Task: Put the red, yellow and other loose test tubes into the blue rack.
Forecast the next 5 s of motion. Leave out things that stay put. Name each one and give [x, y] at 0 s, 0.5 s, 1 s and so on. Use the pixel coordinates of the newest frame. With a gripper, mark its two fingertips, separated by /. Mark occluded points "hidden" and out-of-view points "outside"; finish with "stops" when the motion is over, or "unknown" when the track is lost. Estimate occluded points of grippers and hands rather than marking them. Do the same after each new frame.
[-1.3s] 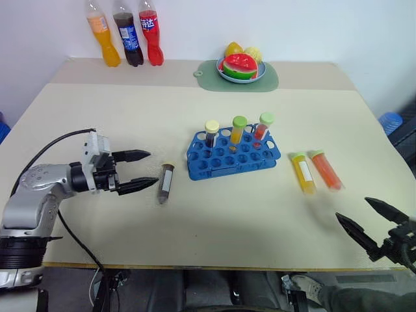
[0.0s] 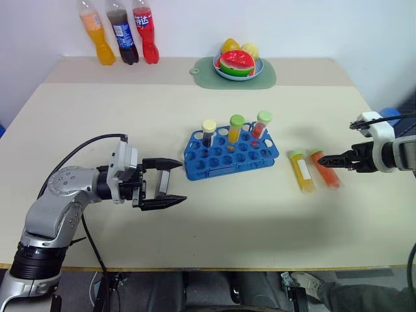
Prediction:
red test tube with green cap: [326, 170] [329, 169] [322, 136] [284, 130] [272, 135] [270, 142] [269, 147] stops
yellow test tube with green cap: [302, 172] [302, 172] [302, 172] [302, 172] [302, 172] [302, 172] [302, 172] [303, 170] [289, 163] [265, 152] [241, 141]
left gripper: [183, 164]/[187, 198] [180, 165]/[188, 198] [183, 159]/[192, 191] [188, 153]/[196, 184] [188, 152]/[197, 182] [188, 152]/[198, 182] [195, 153]/[205, 184] [198, 158]/[208, 189] [194, 160]/[204, 191] [189, 161]/[199, 190] [184, 162]/[193, 189]
right gripper: [317, 162]/[321, 160] [317, 167]/[322, 163] [311, 135]/[323, 129] [274, 127]/[290, 123] [260, 133]/[278, 128] [258, 141]/[278, 134] [284, 154]/[306, 144] [295, 164]/[306, 159] [279, 162]/[285, 157] [256, 150]/[265, 144] [232, 139]/[245, 132]

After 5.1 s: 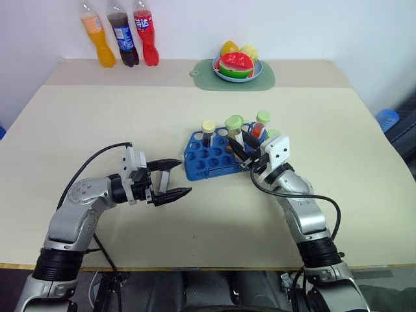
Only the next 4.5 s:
yellow test tube with green cap: [237, 138] [239, 148] [242, 151] [244, 152] stops
dark test tube with cream cap: [163, 183] [163, 183] [163, 183] [164, 183] [165, 183] [164, 179] [186, 153] [210, 136] [220, 146] [225, 150]
left gripper: [183, 162]/[192, 189] [181, 159]/[192, 185] [151, 157]/[171, 169] [156, 166]/[168, 172] [168, 170]/[172, 176] [170, 168]/[172, 173] [190, 144]/[194, 149] [213, 124]/[218, 133] [223, 136]/[228, 146] [228, 140]/[233, 151]
right gripper: [228, 136]/[241, 129] [226, 146]/[246, 132] [248, 183]/[268, 159] [257, 203]/[269, 170] [255, 212]/[265, 175] [252, 210]/[263, 174] [250, 201]/[265, 169] [252, 193]/[271, 166] [256, 193]/[278, 167] [258, 192]/[281, 167]

